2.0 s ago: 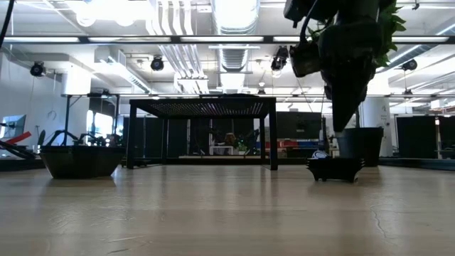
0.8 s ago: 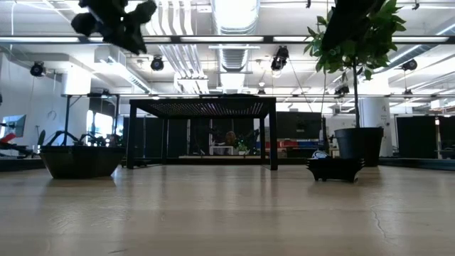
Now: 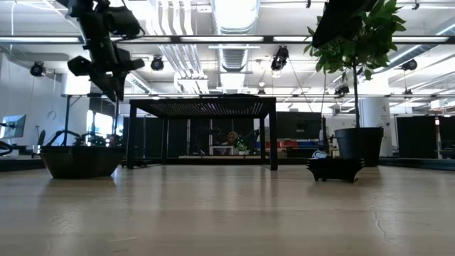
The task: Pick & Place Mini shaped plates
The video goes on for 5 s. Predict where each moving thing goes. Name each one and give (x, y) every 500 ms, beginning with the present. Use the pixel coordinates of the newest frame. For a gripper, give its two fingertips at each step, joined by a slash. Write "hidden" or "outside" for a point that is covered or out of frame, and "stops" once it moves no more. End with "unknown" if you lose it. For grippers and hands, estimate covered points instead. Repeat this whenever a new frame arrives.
mini black square plate: hidden hidden hidden hidden hidden hidden hidden hidden hidden (107, 146) (116, 102)
robot's left gripper: (112, 97)/(118, 97) (109, 121)/(113, 121) (119, 137)/(122, 136) (111, 138)/(113, 139) (123, 140)/(124, 141) (121, 154)/(123, 156) (122, 152)/(124, 154) (123, 155)/(127, 156) (122, 160)/(124, 161) (105, 136)/(105, 136) (109, 92)/(109, 92)

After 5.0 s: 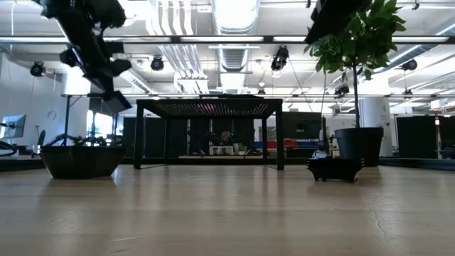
mini black square plate: (116, 102) (134, 63) (169, 37) (205, 14) (231, 2) (239, 1) (247, 0) (278, 21) (308, 43) (333, 81) (336, 117)
robot's left gripper: (109, 92)/(109, 92) (128, 52)/(128, 52) (158, 16)/(158, 16) (197, 2)/(197, 2) outside outside outside outside outside stops
robot's right gripper: (310, 40)/(308, 43) (276, 3)/(272, 10) outside outside outside outside outside (269, 5)/(269, 5) (315, 47)/(315, 47) (341, 82)/(341, 82) (346, 119)/(346, 120)

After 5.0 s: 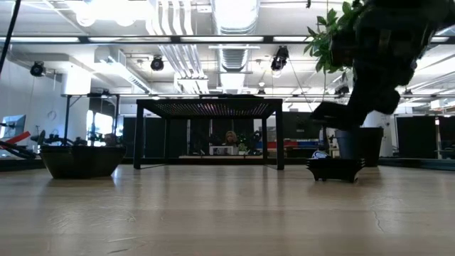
mini black square plate: (336, 117) (335, 137) (339, 140) (340, 152) (339, 162) (339, 166) (339, 166) (337, 165) stops
robot's right gripper: (346, 119)/(346, 120) (347, 141)/(347, 141) (349, 139)/(349, 141) (349, 137)/(348, 143) (345, 129)/(344, 133) (349, 128)/(348, 131) (349, 158)/(349, 160) (346, 167)/(347, 168) (342, 168)/(342, 169) (341, 166)/(341, 166) (340, 164)/(341, 165)

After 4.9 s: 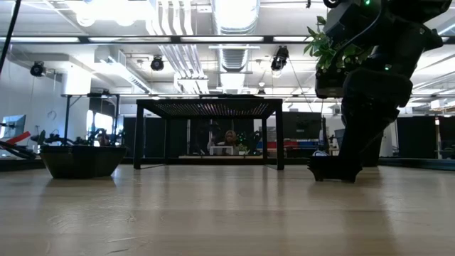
mini black square plate: (335, 170) (334, 170) (335, 170) (336, 170) (335, 170) (325, 155) (310, 125) (294, 93) (279, 65) (274, 52) (275, 52)
mini black square plate: (335, 166) (334, 166) (335, 166) (336, 166) (335, 166) (325, 150) (311, 119) (296, 88) (281, 59) (276, 46) (277, 46)
robot's right gripper: (341, 164)/(341, 165) (343, 160)/(345, 163) (352, 164)/(354, 169) (347, 165)/(349, 171) (348, 170)/(349, 173) (343, 165)/(343, 165) (312, 108)/(312, 108) (306, 94)/(306, 94) (289, 61)/(289, 61) (284, 46)/(284, 46) (285, 48)/(285, 48)

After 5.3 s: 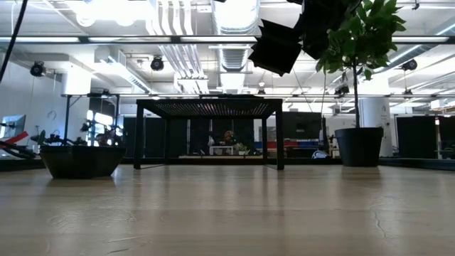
mini black square plate: (274, 50) (275, 50) (274, 50) (269, 44) (256, 20) (257, 20) (254, 12) (251, 16) (246, 26) (235, 43) (221, 61)
mini black square plate: (277, 44) (277, 44) (277, 44) (272, 38) (259, 15) (260, 15) (257, 7) (254, 11) (250, 21) (238, 39) (223, 57)
robot's left gripper: outside outside (230, 17)/(240, 2) (233, 22)/(242, 6) (228, 11)/outside outside (225, 2)/outside (233, 1)/outside outside outside outside
robot's right gripper: (285, 47)/(285, 48) (285, 47)/(285, 48) (283, 45)/(283, 46) (280, 41)/(280, 41) (267, 17)/(267, 17) (268, 18)/(268, 18) (264, 4)/(264, 4) (261, 9)/(261, 9) (257, 14)/(257, 14) (250, 36)/(250, 36) (227, 58)/(227, 58)

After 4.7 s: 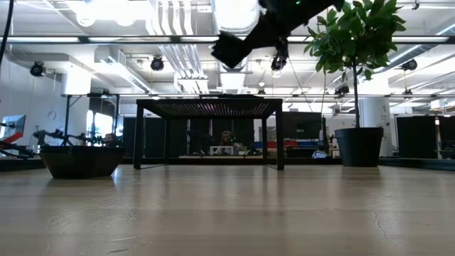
mini black square plate: (230, 51) (215, 67) (205, 81) (211, 90) (212, 90) (212, 93) stops
mini black square plate: (232, 47) (217, 63) (206, 78) (212, 86) (212, 87) (213, 90) (213, 93) stops
robot's left gripper: outside outside outside outside outside outside outside outside outside (132, 46)/(129, 38) (101, 101)/(105, 97)
robot's right gripper: (242, 46)/(242, 46) (221, 68)/(221, 68) (217, 77)/(217, 77) (221, 86)/(221, 86) (221, 87)/(221, 87) (221, 87)/(223, 89) (217, 83)/(220, 86) (219, 75)/(221, 77) (221, 41)/(222, 44) outside/(228, 2) outside

